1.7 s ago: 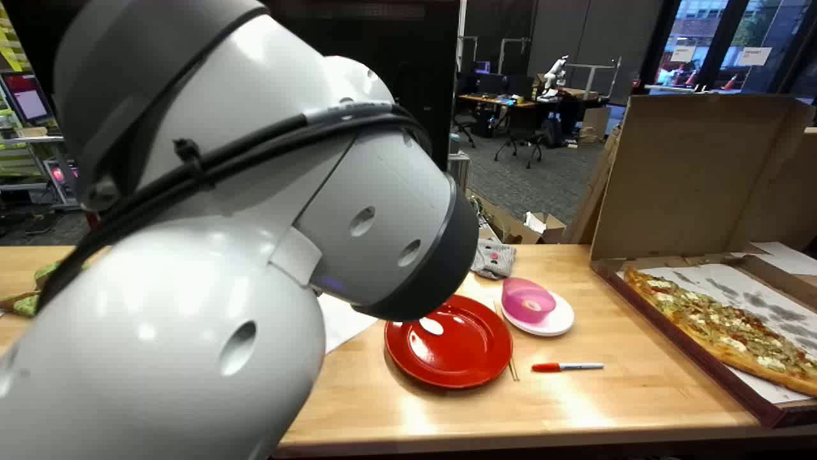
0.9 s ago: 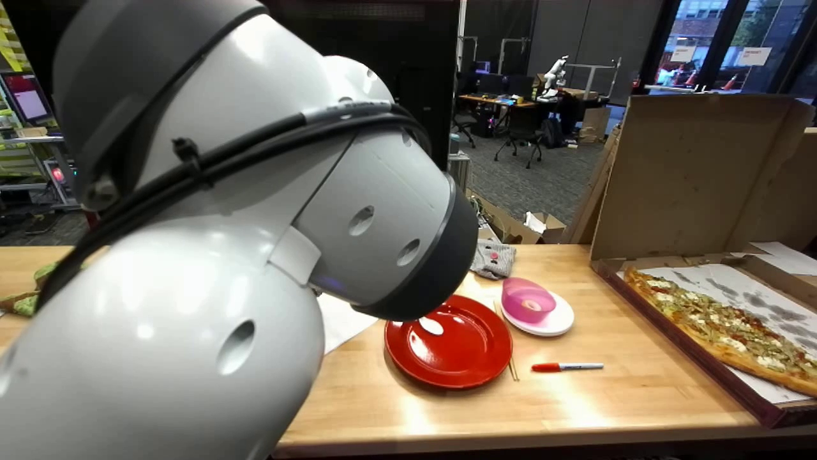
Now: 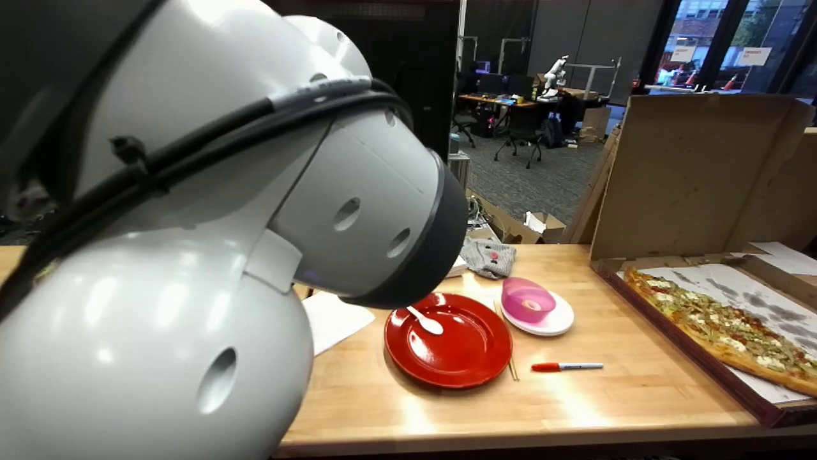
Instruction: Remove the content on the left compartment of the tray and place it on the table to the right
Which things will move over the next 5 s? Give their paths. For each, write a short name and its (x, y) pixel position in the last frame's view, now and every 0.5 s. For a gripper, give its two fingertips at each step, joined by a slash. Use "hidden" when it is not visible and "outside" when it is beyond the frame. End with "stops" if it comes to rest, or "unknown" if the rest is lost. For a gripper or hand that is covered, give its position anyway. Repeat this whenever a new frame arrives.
gripper: (262, 300)/(290, 304) (254, 295)/(285, 295) (253, 293)/(284, 294) (245, 260)/(274, 267) (233, 253)/(258, 265) (233, 256)/(257, 268) (210, 283)/(237, 298) (156, 282)/(191, 301) (125, 308)/(164, 325) (123, 317)/(148, 325) (124, 321)/(131, 323)

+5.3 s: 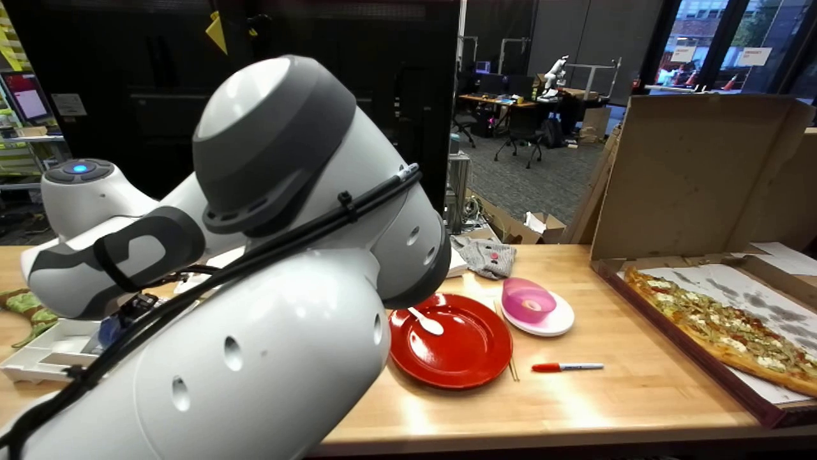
clear plastic bag with blue label: (137, 328) (131, 311) (146, 290) (211, 271) (253, 270) hidden hidden hidden hidden hidden hidden
gripper: (118, 322)/(125, 324) (85, 306)/(92, 307) (112, 262)/(119, 263) (201, 249)/(206, 251) (243, 256)/(246, 258) (233, 258)/(249, 266) (174, 276)/(207, 287) (123, 290)/(164, 297) (94, 326)/(139, 325) (86, 337)/(134, 331) (87, 338)/(136, 332)

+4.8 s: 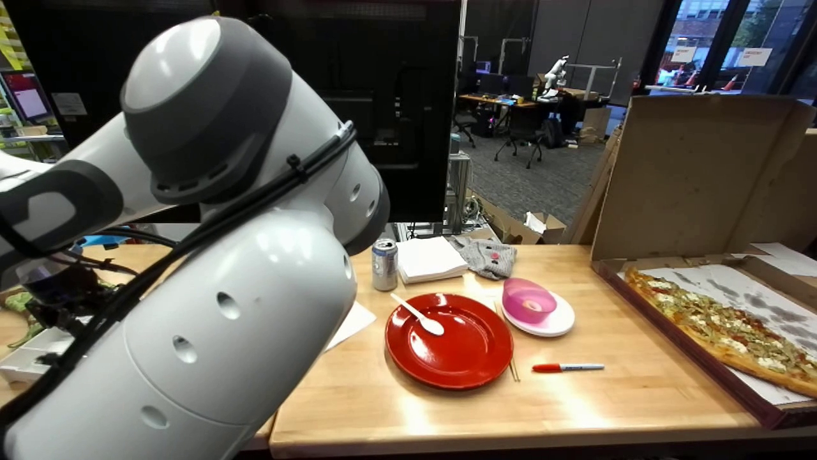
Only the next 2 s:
gripper: (87, 338)/(136, 332) (96, 334)/(144, 328) (101, 325)/(147, 319) stops

